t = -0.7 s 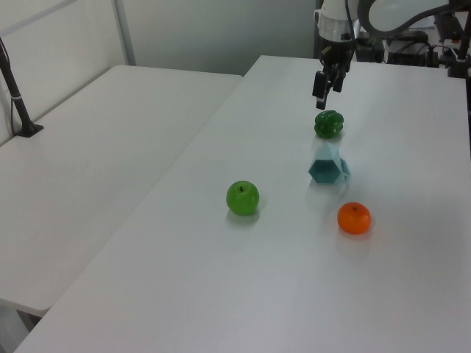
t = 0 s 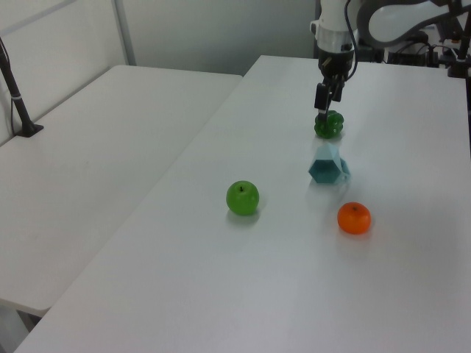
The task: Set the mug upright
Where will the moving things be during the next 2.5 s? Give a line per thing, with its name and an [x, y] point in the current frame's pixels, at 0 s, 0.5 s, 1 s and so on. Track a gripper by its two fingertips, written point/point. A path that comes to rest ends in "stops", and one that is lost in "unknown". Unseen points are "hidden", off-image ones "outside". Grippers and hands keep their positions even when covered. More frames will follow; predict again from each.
light blue faceted mug: [328, 164] [328, 164] [328, 164] [326, 161] [322, 160] [318, 159]
gripper: [335, 102]/[322, 120] [328, 133]/[321, 160] [327, 147]/[326, 171] [326, 145]/[325, 152] [321, 147]/[320, 150] [321, 137]/[310, 148]

